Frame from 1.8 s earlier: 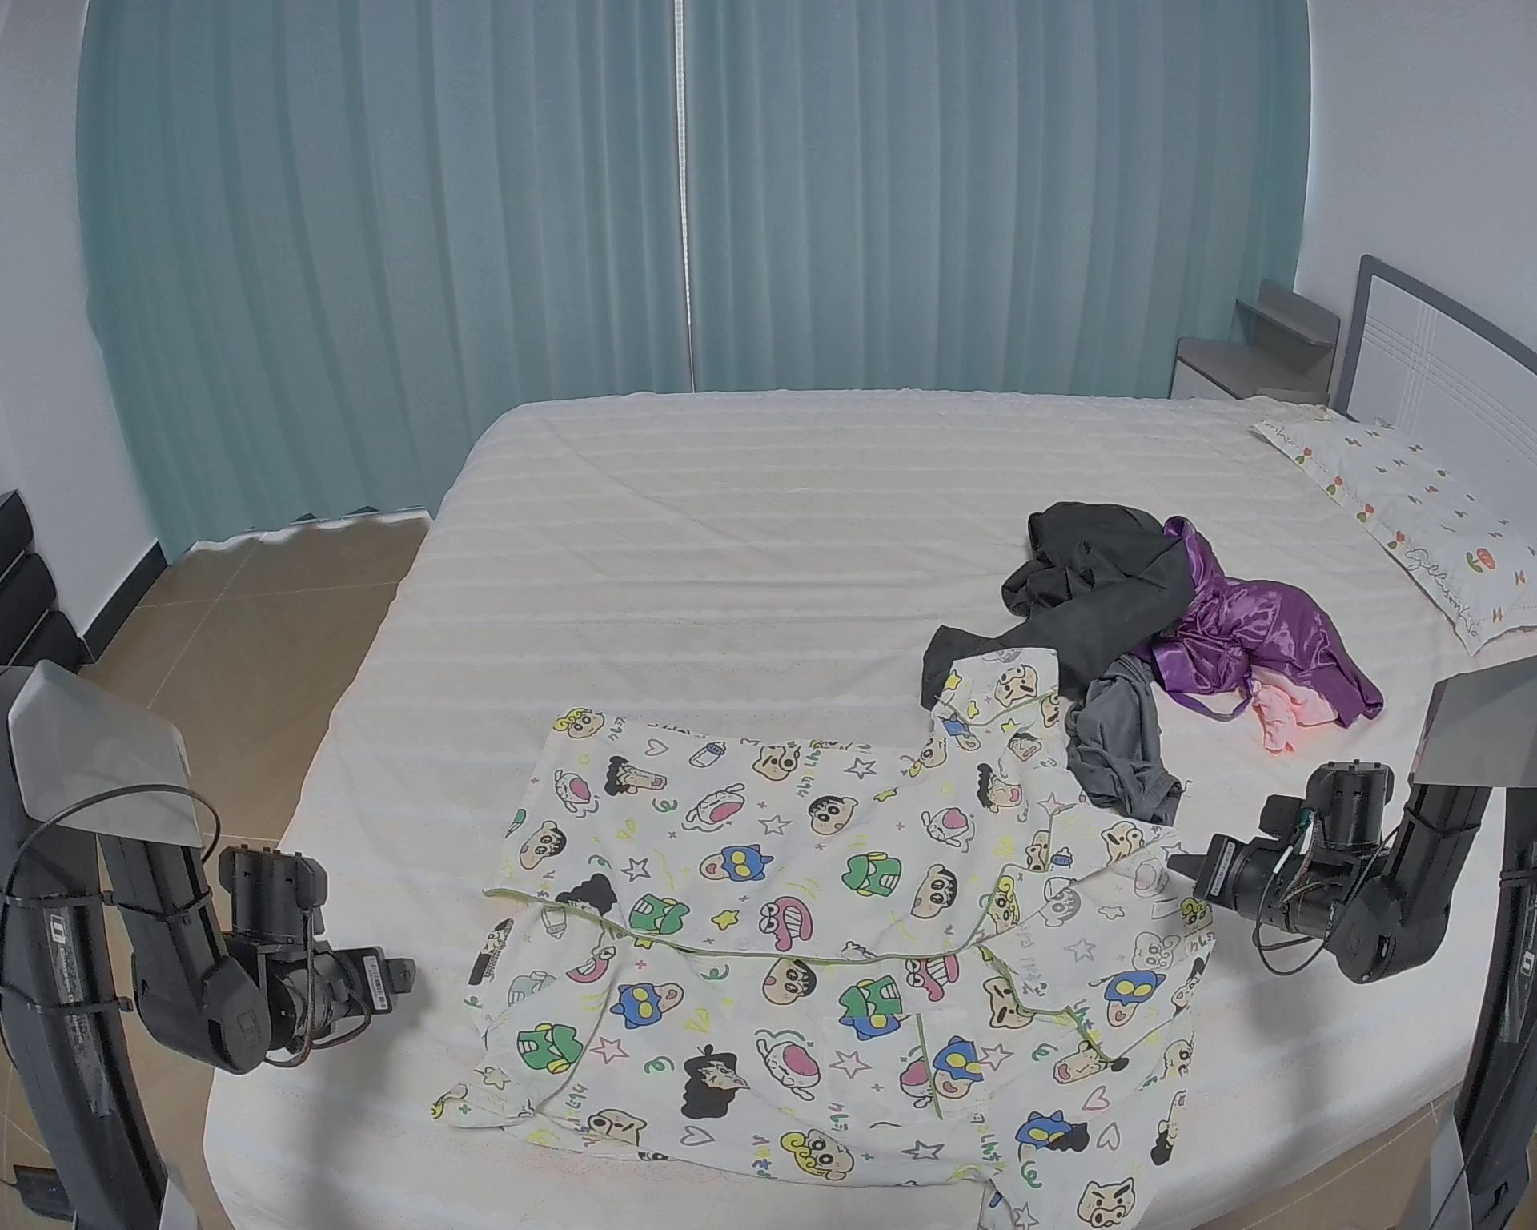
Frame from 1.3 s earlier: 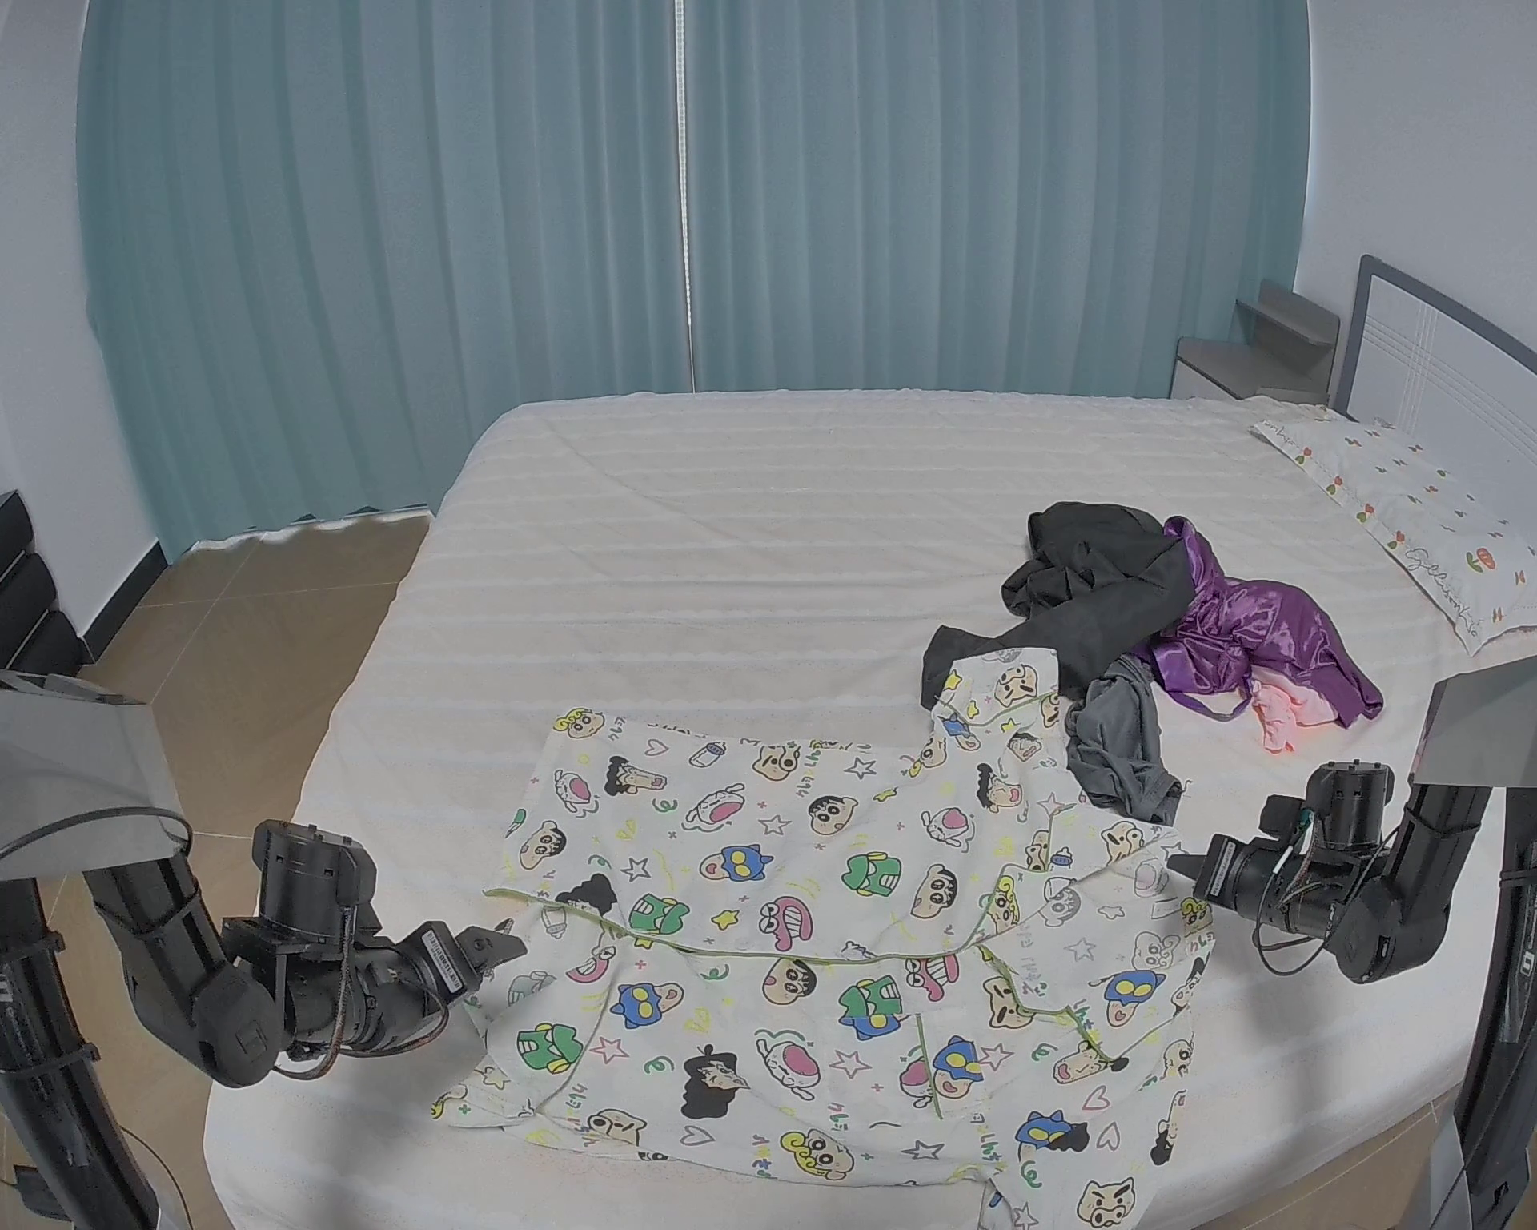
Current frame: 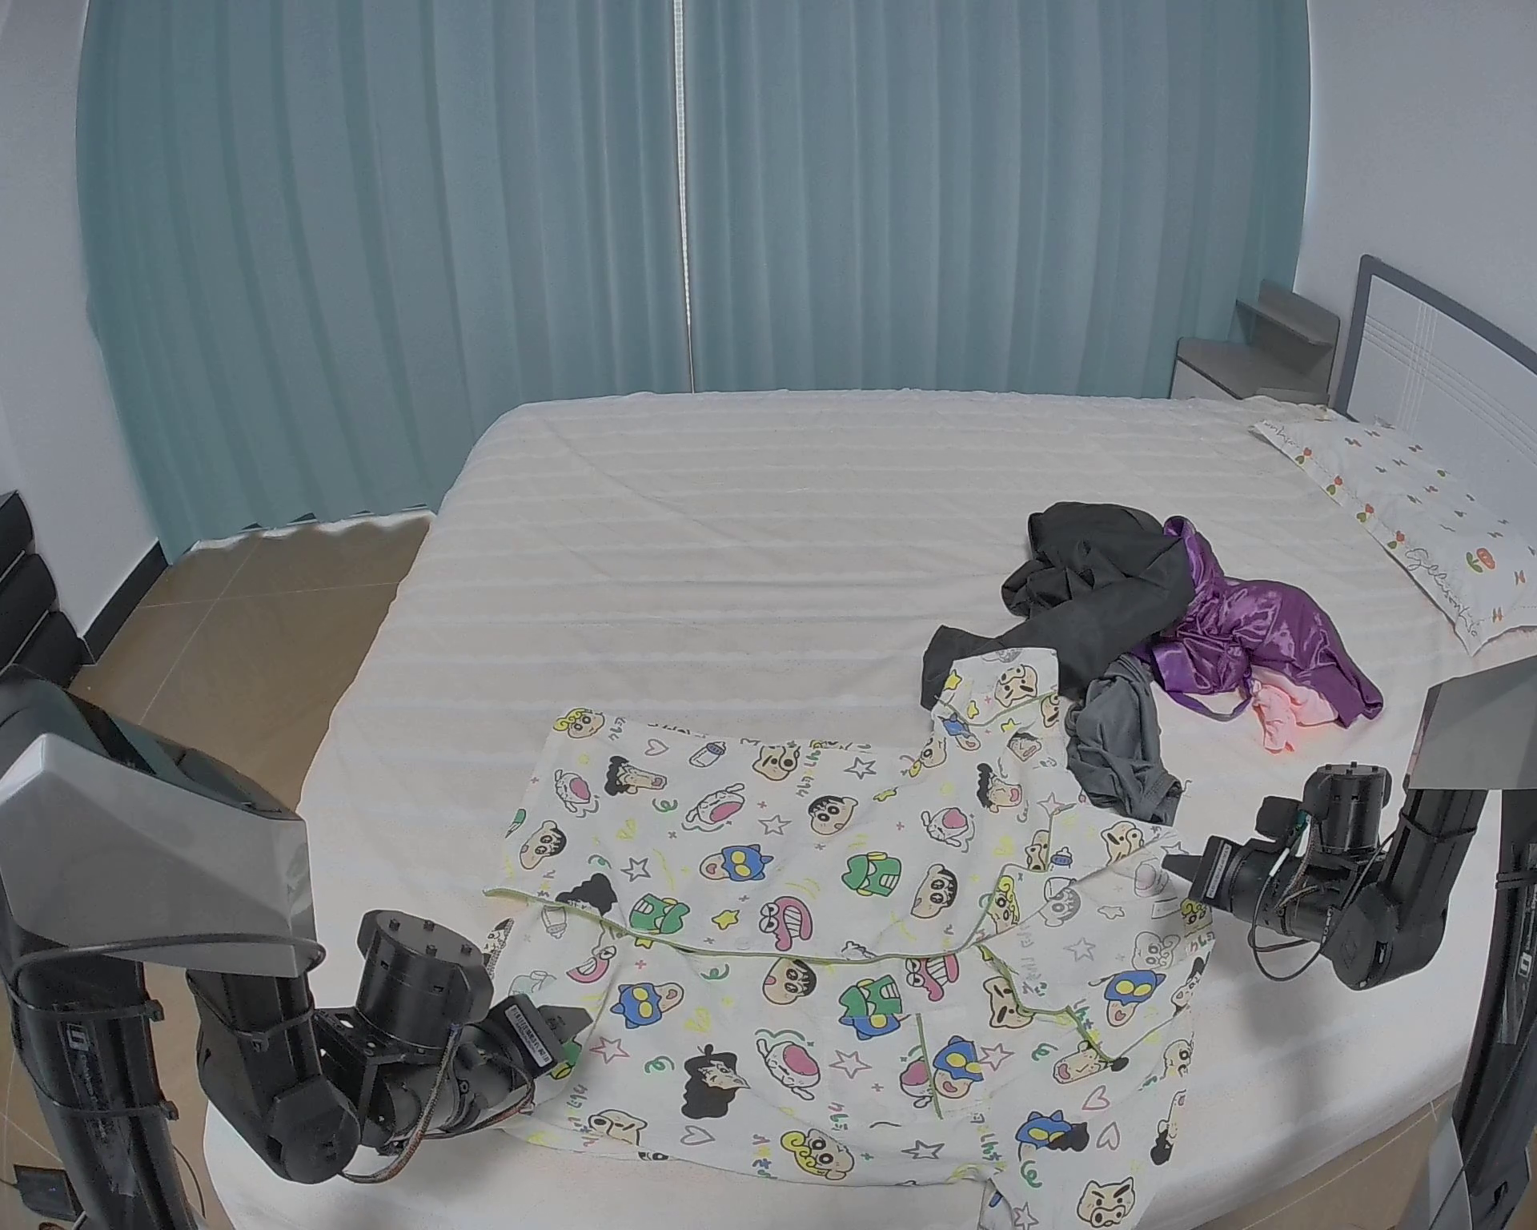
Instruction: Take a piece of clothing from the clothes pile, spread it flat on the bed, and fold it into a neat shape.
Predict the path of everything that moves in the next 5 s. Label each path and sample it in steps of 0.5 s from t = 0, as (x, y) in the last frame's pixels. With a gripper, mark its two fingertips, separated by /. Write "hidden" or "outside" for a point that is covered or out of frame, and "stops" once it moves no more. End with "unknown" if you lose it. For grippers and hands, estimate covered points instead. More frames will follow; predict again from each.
white cartoon-print pajama shirt: (853, 956) (851, 956) (849, 956) (848, 956) (848, 956) (847, 948) (844, 908) (841, 868) (838, 836) stops
robot's left gripper: (516, 1057)/(571, 1023) (496, 1005)/(500, 1002) (441, 905)/(444, 902) (429, 907)/(432, 904) (385, 931)/(443, 872) (392, 984)/(442, 916) (402, 1011)/(460, 951) (423, 1015)/(497, 968) (461, 984)/(538, 937) (473, 969)/(551, 922) (519, 937)/(526, 933)
robot's right gripper: (1166, 860)/(1169, 861) (1166, 859)/(1169, 860) (1165, 859)/(1168, 860) (1165, 862)/(1168, 863) (1168, 855)/(1171, 856) (1141, 916)/(1144, 916) (1126, 983)/(1130, 983) (1096, 1049)/(1100, 1049) (1062, 1090)/(1145, 1092) (1047, 1109)/(1147, 1105) (1023, 1114)/(1125, 1104)

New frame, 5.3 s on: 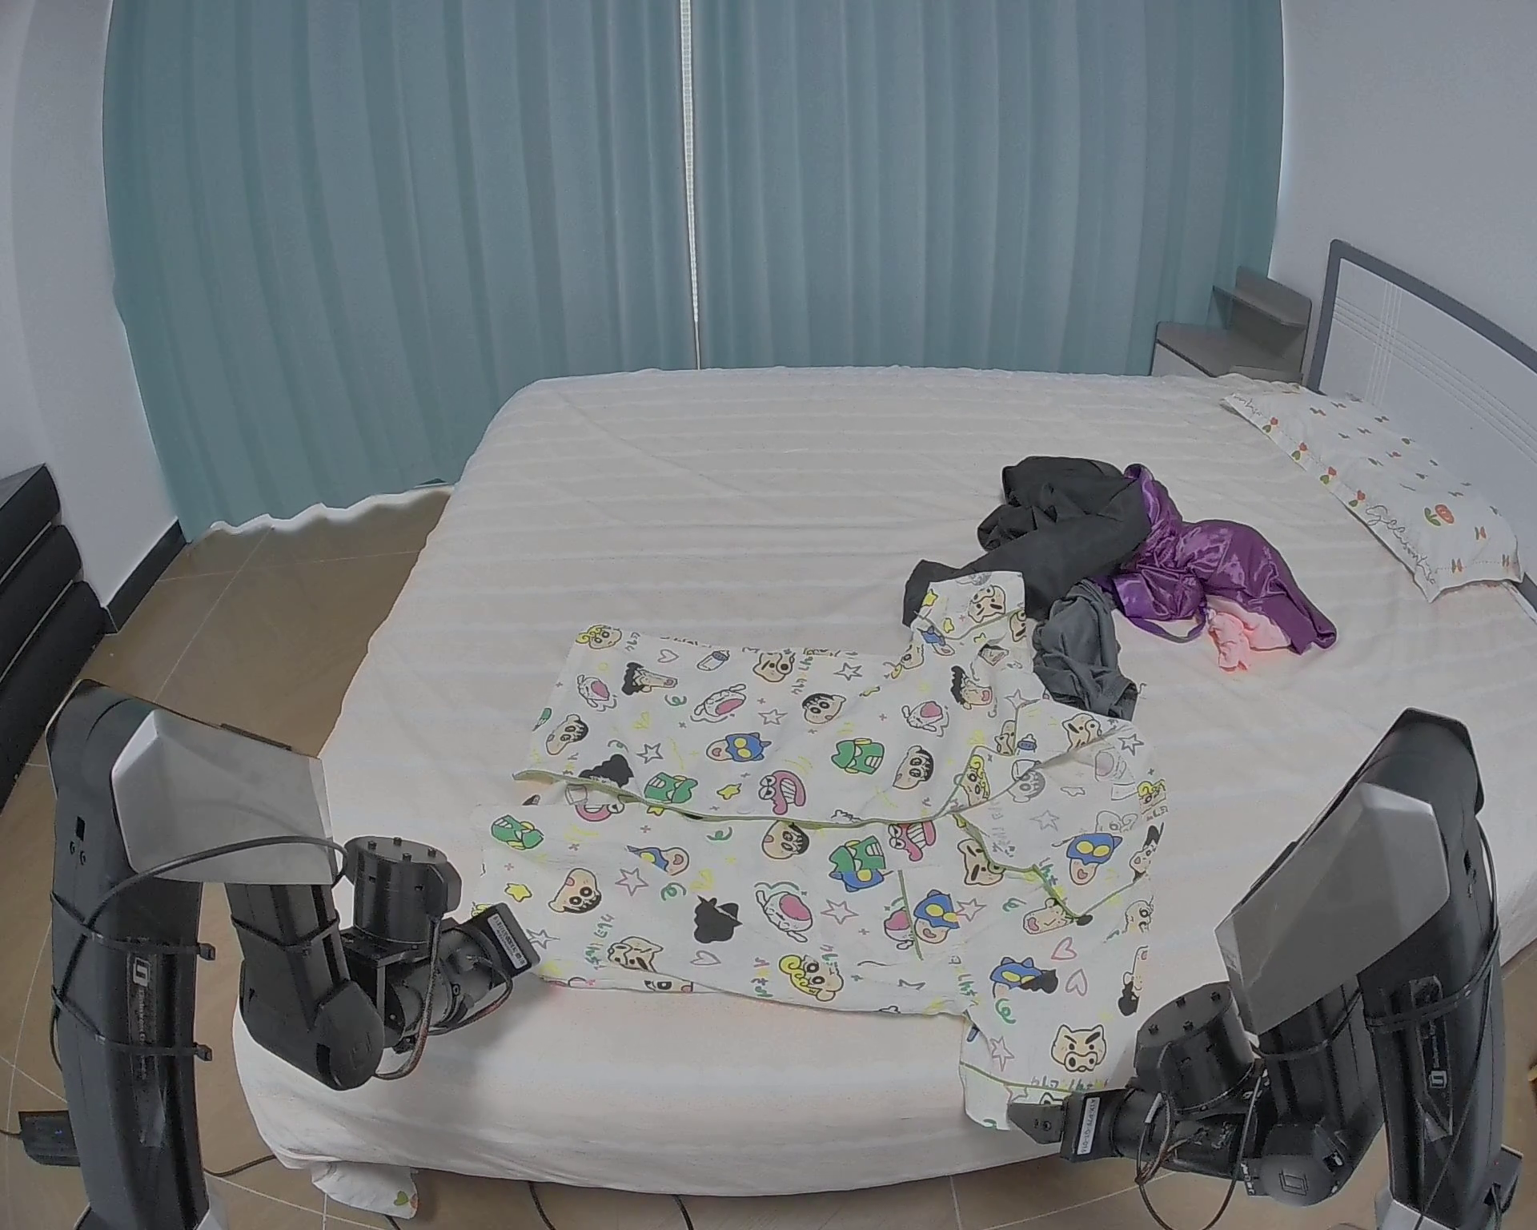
white cartoon-print pajama shirt: (838, 836) (836, 836) (836, 836) (836, 836) (836, 836) (836, 836) (835, 836) (829, 840) (822, 848) (815, 860) (809, 870)
robot's left gripper: (509, 939)/(513, 937) (494, 937)/(498, 934) (494, 941)/(498, 939) (491, 952)/(495, 950) (493, 950)/(496, 948) (491, 945)/(494, 943) (493, 949)/(496, 947) (484, 979)/(489, 977) (470, 1027)/(475, 1026) (459, 1081)/(464, 1081) (459, 1085)/(464, 1085)
robot's right gripper: (1020, 1108)/(1121, 1098) (1023, 1108)/(1124, 1097) (1075, 1113)/(1080, 1112) (1082, 1093)/(1087, 1092) (1053, 1105)/(1104, 1099) (1014, 1095)/(1112, 1085) (1071, 1103)/(1076, 1102) (1103, 1091)/(1107, 1090) (1128, 1095)/(1132, 1094) (1139, 1106)/(1144, 1105) (1106, 1117)/(1135, 1108)

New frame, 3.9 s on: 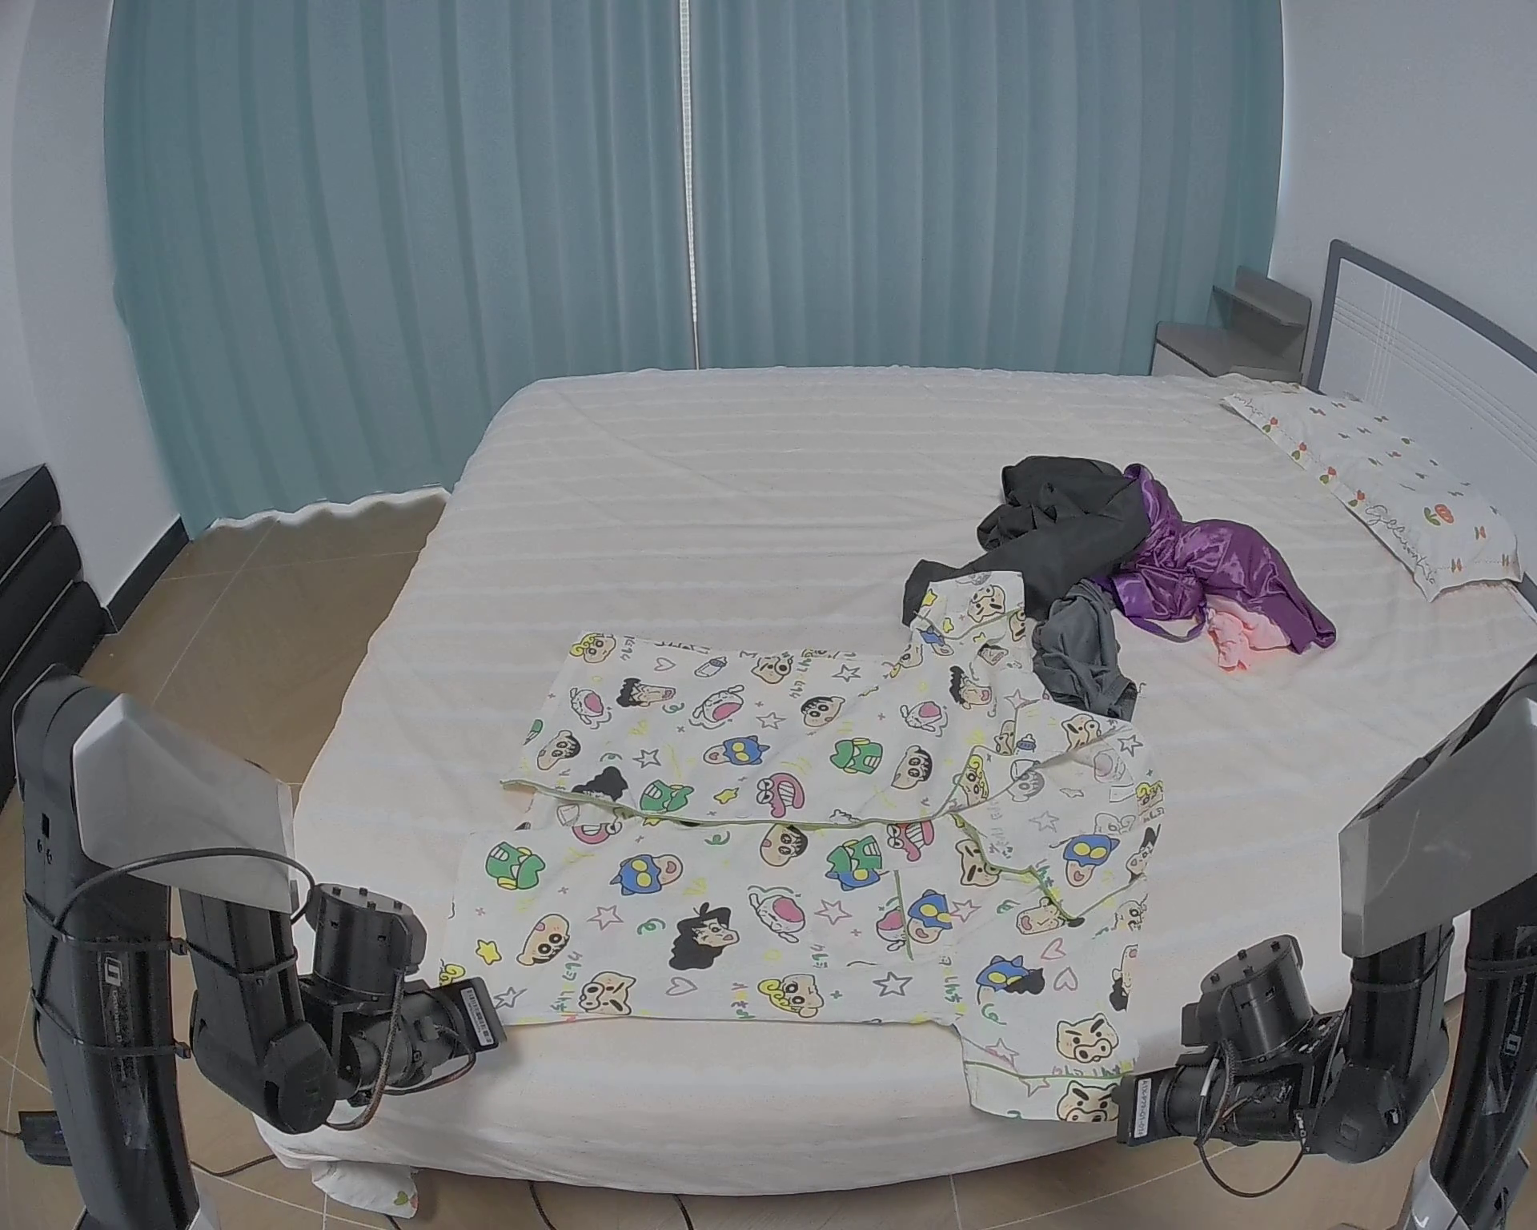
white cartoon-print pajama shirt: (824, 846) (817, 858) (809, 870) (809, 870) (809, 870) (809, 870) (808, 871) (805, 875) (802, 878) (814, 865) (815, 855)
robot's left gripper: (474, 1015)/(478, 1014) (461, 1069)/(465, 1069) (458, 1088)/(463, 1088) (462, 1076)/(467, 1076) (465, 1071)/(470, 1071) (466, 1072)/(470, 1072) (462, 1080)/(467, 1080) (451, 1107)/(456, 1108) (459, 1068)/(464, 1068) (474, 953)/(478, 952) (441, 950)/(445, 949)
robot's right gripper: (1122, 1094)/(1127, 1093) (1139, 1106)/(1144, 1105) (1124, 1116)/(1131, 1114) (1029, 1105)/(1127, 1070) (1017, 1148)/(1114, 1106) (1059, 1126)/(1064, 1124) (1075, 1106)/(1079, 1104) (1103, 1127)/(1107, 1125) (1105, 1122)/(1110, 1120) (1102, 1001)/(1107, 1000) (1122, 970)/(1126, 969)

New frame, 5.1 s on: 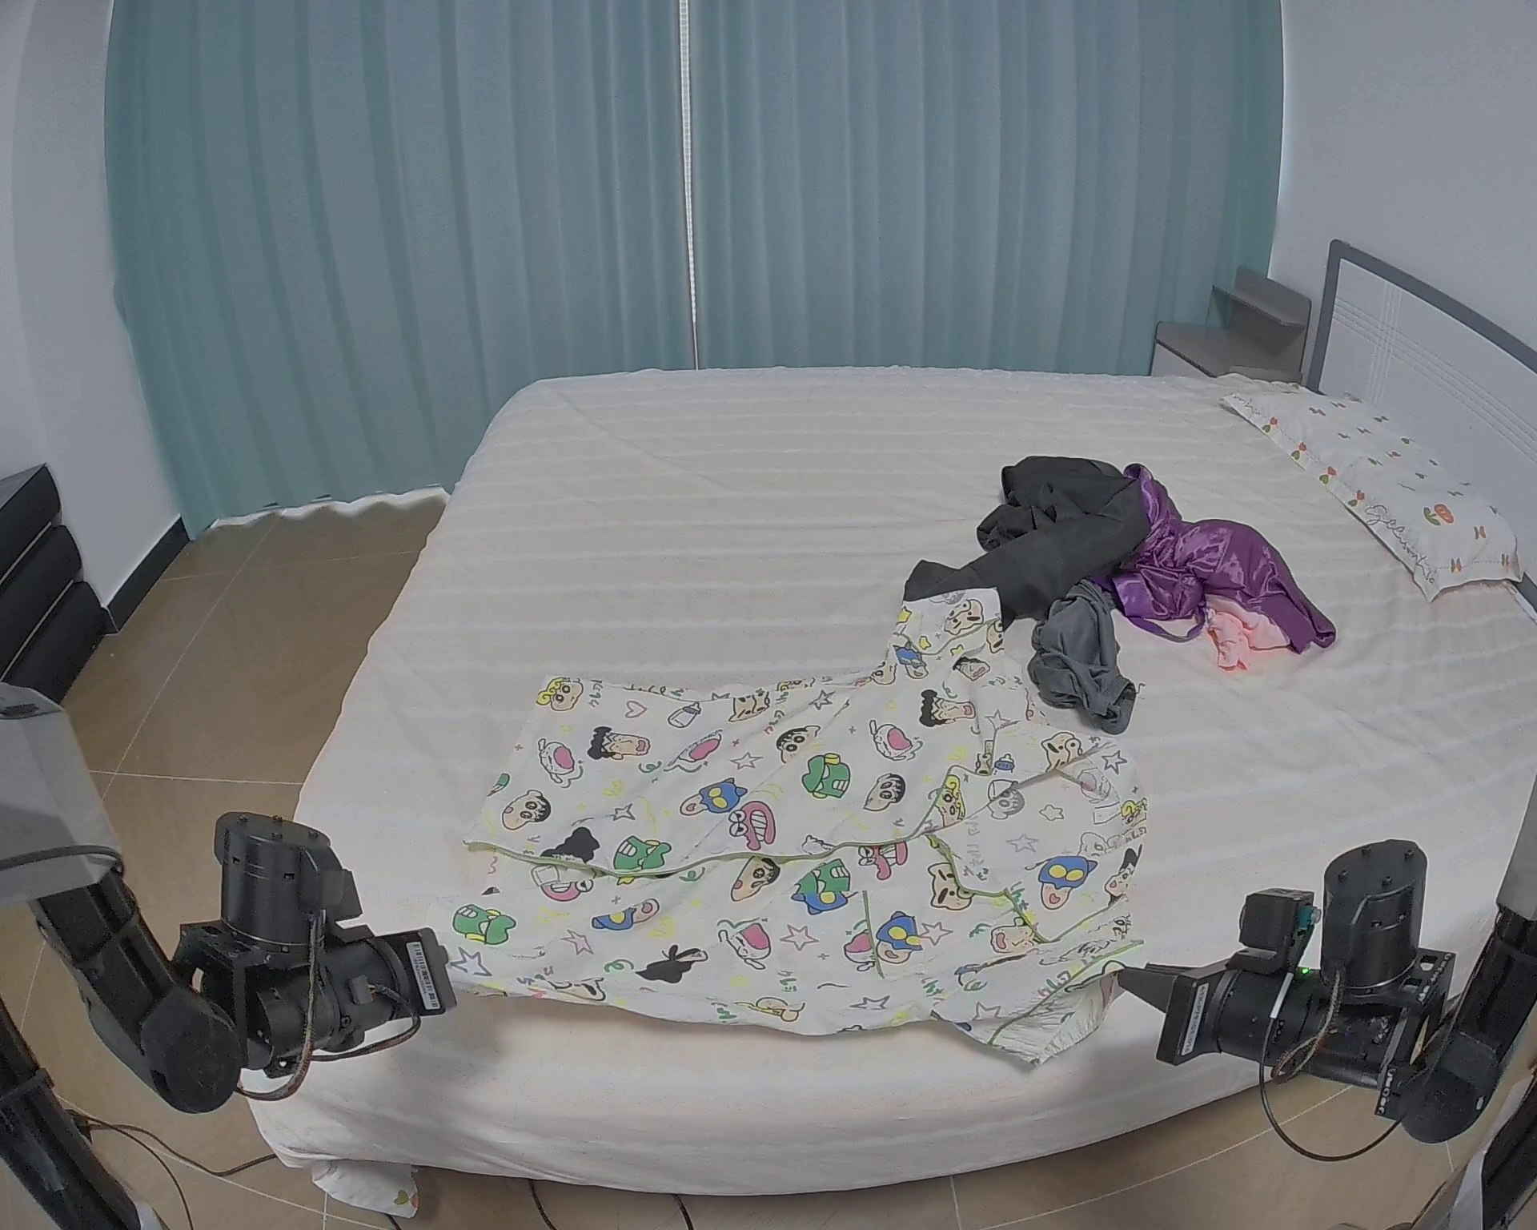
white cartoon-print pajama shirt: (814, 853) (804, 860) (792, 877) (789, 891) (804, 879) (801, 863) (796, 847) stops
robot's left gripper: (433, 956)/(438, 955) (398, 983)/(403, 982) (397, 1051)/(402, 1052) (399, 1083)/(404, 1085) (436, 951)/(441, 951) (459, 873)/(464, 872) (460, 832)/(465, 830) (486, 830)/(490, 828) (499, 829)/(506, 825) (448, 851)/(527, 796) (413, 891)/(470, 796)
robot's right gripper: (1128, 974)/(1132, 973) (1157, 994)/(1161, 993) (1176, 1025)/(1180, 1024) (1186, 1043)/(1191, 1041) (1175, 982)/(1179, 981) (1170, 893)/(1174, 893) (1160, 843)/(1164, 843) (1126, 822)/(1131, 823) (1108, 823)/(1116, 824) (1084, 792)/(1163, 835) (1024, 787)/(1080, 875)

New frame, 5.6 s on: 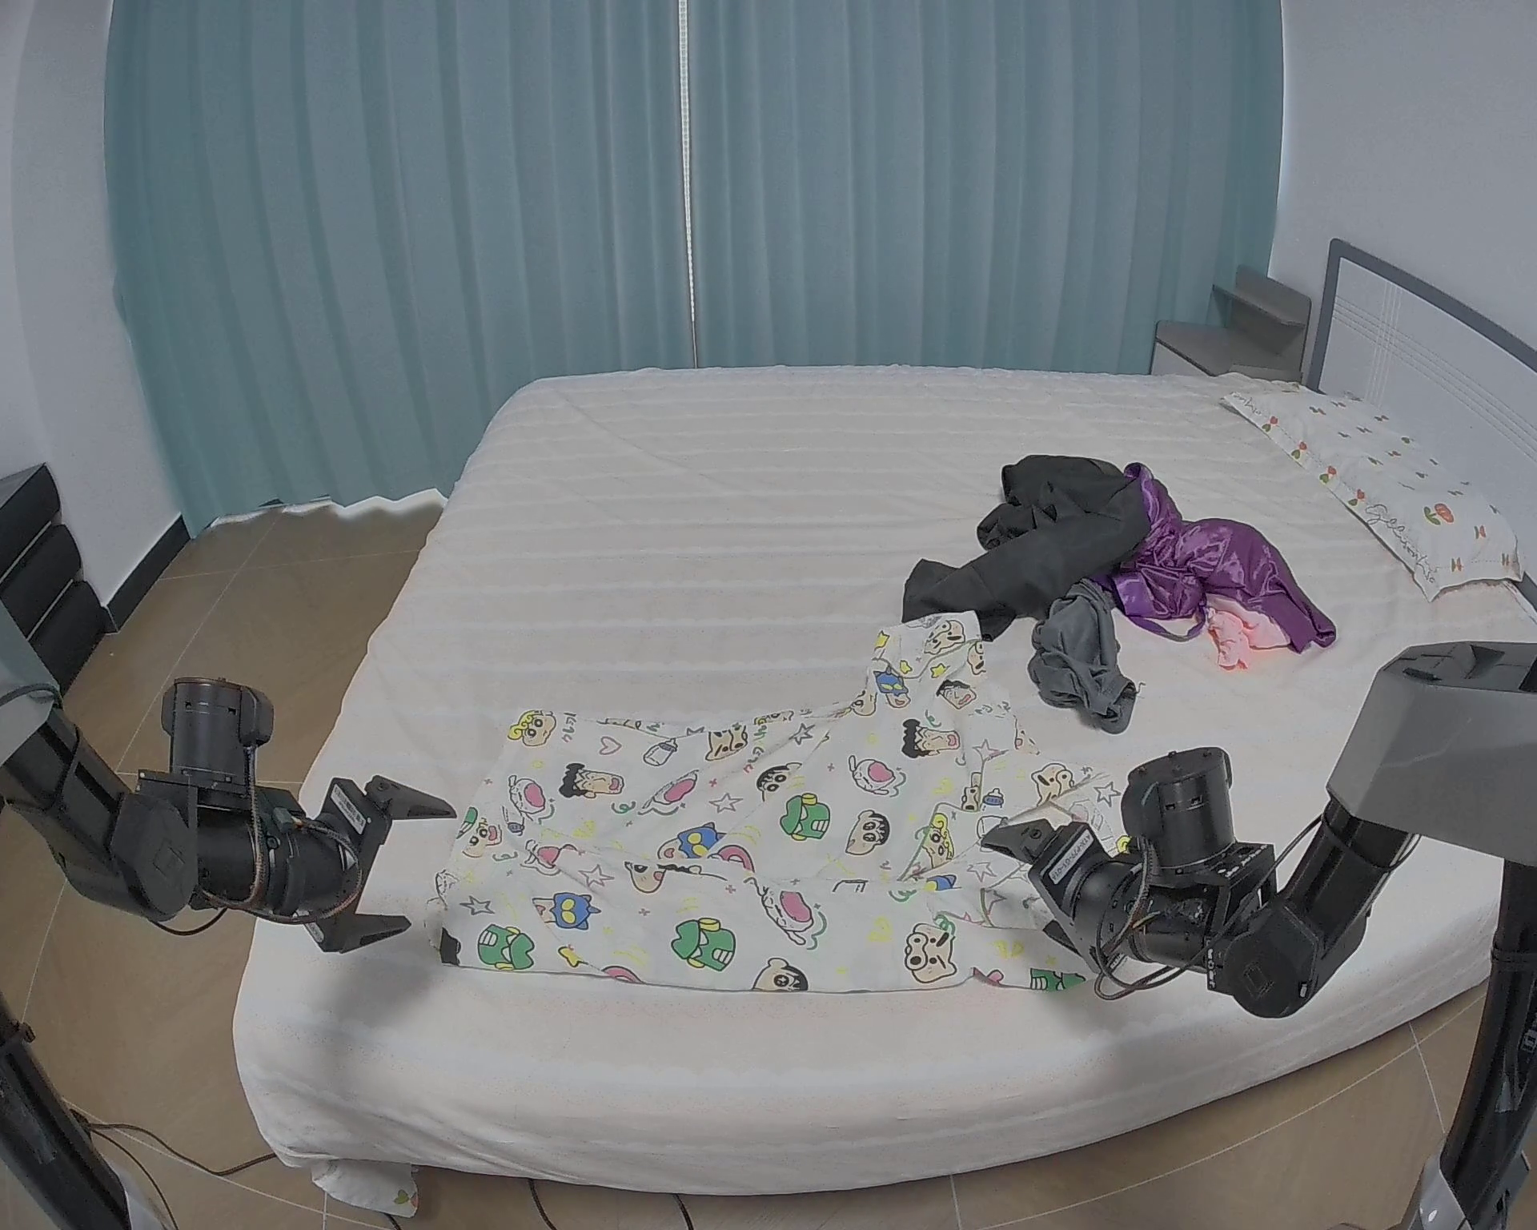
robot's right gripper: (991, 841)/(1049, 925) (994, 855)/(1039, 917) (1011, 879)/(1014, 882) (1002, 867)/(1046, 917) (976, 845)/(1042, 924) (1009, 891)/(1017, 900) (991, 889)/(995, 893) (954, 900)/(959, 903) (883, 909)/(975, 961) (1012, 906)/(1099, 968) (1054, 860)/(1129, 927)

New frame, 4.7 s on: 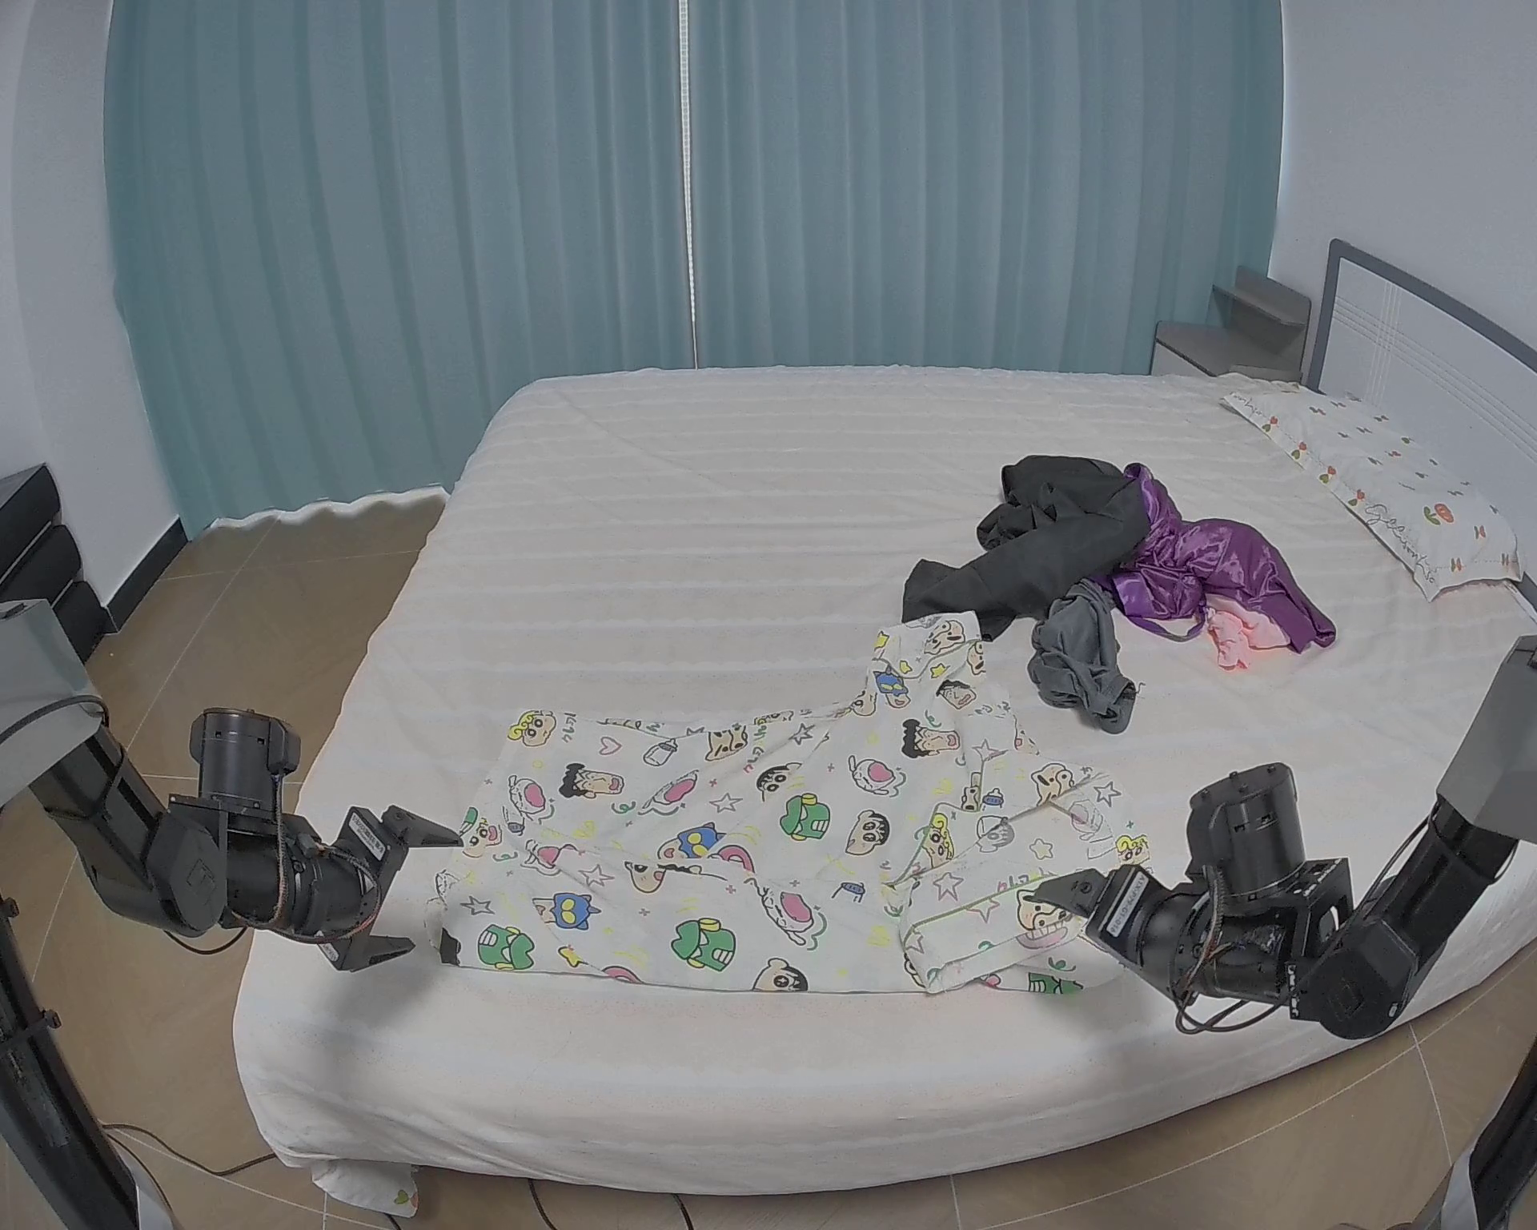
robot's right gripper: (1050, 887)/(1129, 951) (1042, 853)/(1116, 920) (1071, 890)/(1075, 894) (1092, 843)/(1096, 847) (1107, 780)/(1111, 785) (1104, 858)/(1109, 862) (1121, 936)/(1126, 939) (1094, 955)/(1127, 969) (1017, 957)/(1116, 997) (901, 967)/(1009, 1002) (905, 979)/(1017, 1003)

